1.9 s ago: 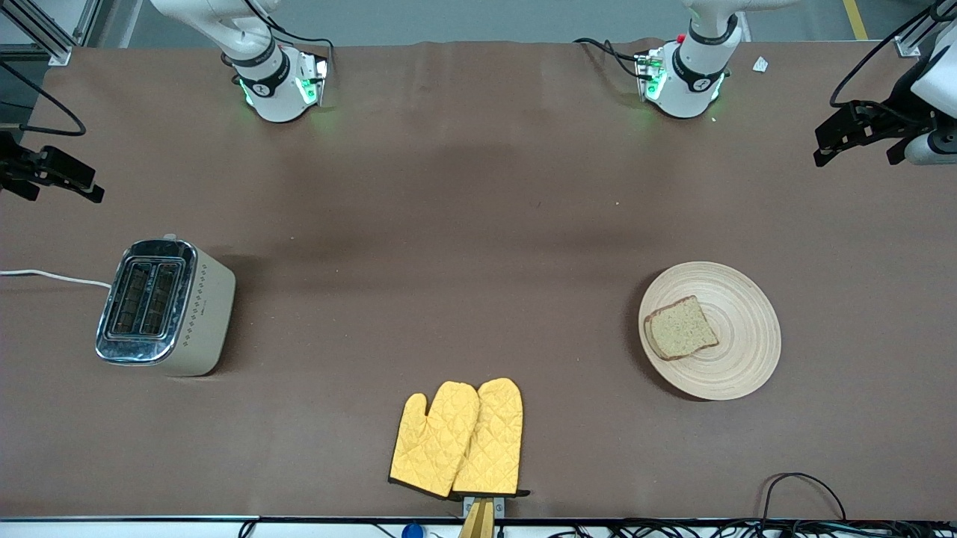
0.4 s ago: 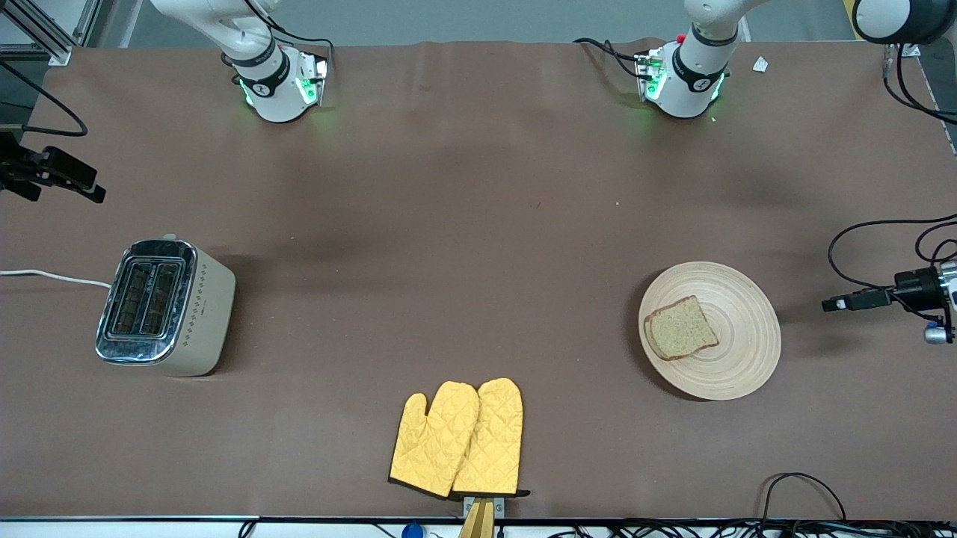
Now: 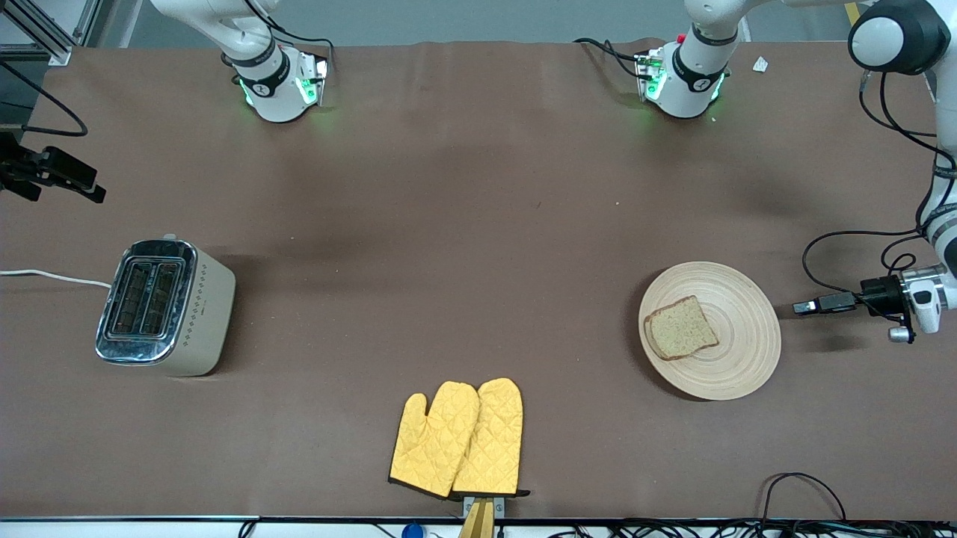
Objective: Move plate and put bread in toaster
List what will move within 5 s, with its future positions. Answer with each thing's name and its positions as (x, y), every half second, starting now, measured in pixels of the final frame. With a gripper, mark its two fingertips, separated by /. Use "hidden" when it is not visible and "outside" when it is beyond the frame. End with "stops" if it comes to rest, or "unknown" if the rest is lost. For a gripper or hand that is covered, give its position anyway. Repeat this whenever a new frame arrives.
round wooden plate: (709, 330) (709, 330) (708, 330) (707, 330) (707, 330) (702, 332) (657, 331) (585, 334) (483, 324) (439, 307) (437, 304)
slice of bread: (680, 329) (680, 329) (678, 329) (677, 329) (677, 329) (672, 329) (626, 325) (553, 326) (453, 318) (412, 304) (411, 302)
robot's left gripper: (796, 308)/(799, 310) (780, 308)/(783, 311) (774, 312)/(776, 314) (772, 315)/(774, 318) (759, 318)/(760, 320) (752, 321)/(752, 322) (735, 332)/(735, 333) (644, 330)/(644, 331) (538, 315)/(539, 315) (491, 296)/(492, 297) (488, 289)/(490, 290)
robot's right gripper: (41, 196)/(101, 198) (41, 196)/(101, 198) (45, 192)/(104, 193) (81, 180)/(138, 178) (156, 216)/(206, 212) (192, 244)/(239, 240) (192, 238)/(239, 234) (194, 238)/(241, 233) (239, 236)/(286, 231) (266, 275)/(309, 275) (321, 309)/(362, 309)

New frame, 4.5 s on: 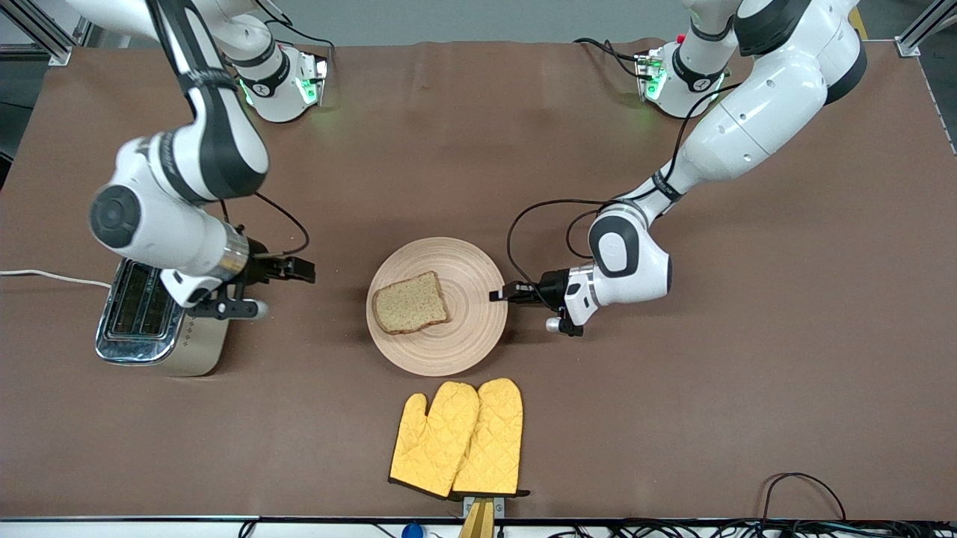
slice of bread: (410, 303) (411, 302) (412, 300) (414, 299) (416, 299) (418, 299) (364, 299) (237, 295) (199, 295) (172, 296) (145, 297)
robot's left gripper: (490, 296)/(492, 296) (488, 289)/(491, 289) (509, 309)/(522, 310) (613, 360)/(625, 358) (774, 363)/(788, 357) (840, 298)/(885, 292) (876, 252)/(939, 245) (852, 221)/(920, 218) (849, 178)/(916, 175) (847, 177)/(912, 174) (850, 171)/(916, 167)
robot's right gripper: (269, 277)/(311, 277) (324, 310)/(365, 309) (359, 309)/(392, 308) (371, 311)/(394, 310) (378, 311)/(395, 310) (387, 310)/(389, 310) (334, 301)/(336, 301) (198, 289)/(201, 289) (123, 287)/(126, 288) (89, 281)/(93, 282) (86, 279)/(90, 280)

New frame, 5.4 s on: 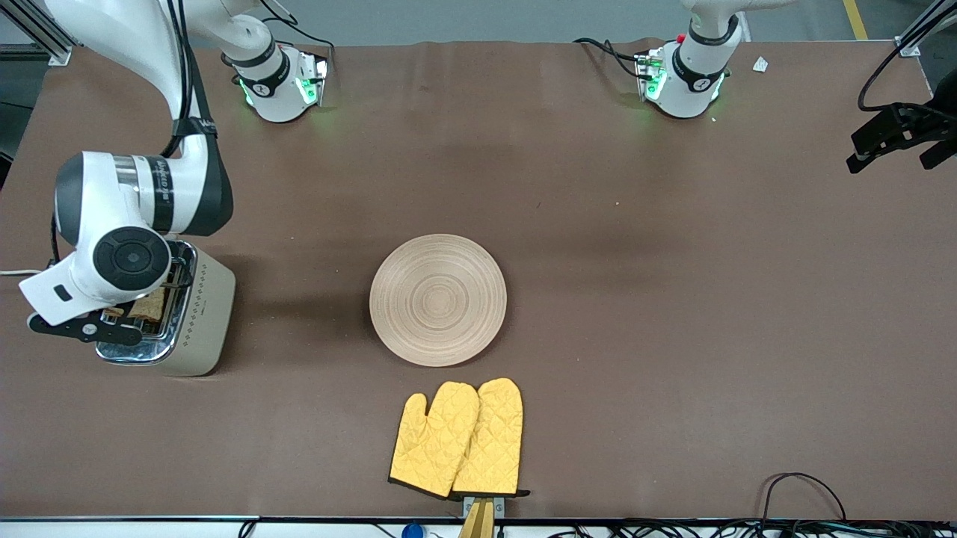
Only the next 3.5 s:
robot's left gripper: (854, 167)/(922, 163) (859, 167)/(927, 163) (859, 175)/(927, 170) (858, 173)/(926, 168) (852, 166)/(920, 162) (827, 155)/(895, 154) stops
robot's right gripper: (91, 283)/(95, 284) (109, 307)/(115, 308) (137, 309)/(183, 320) (165, 291)/(221, 306) (104, 219)/(164, 237) (40, 177)/(102, 184) (29, 177)/(91, 176) (41, 180)/(104, 175)

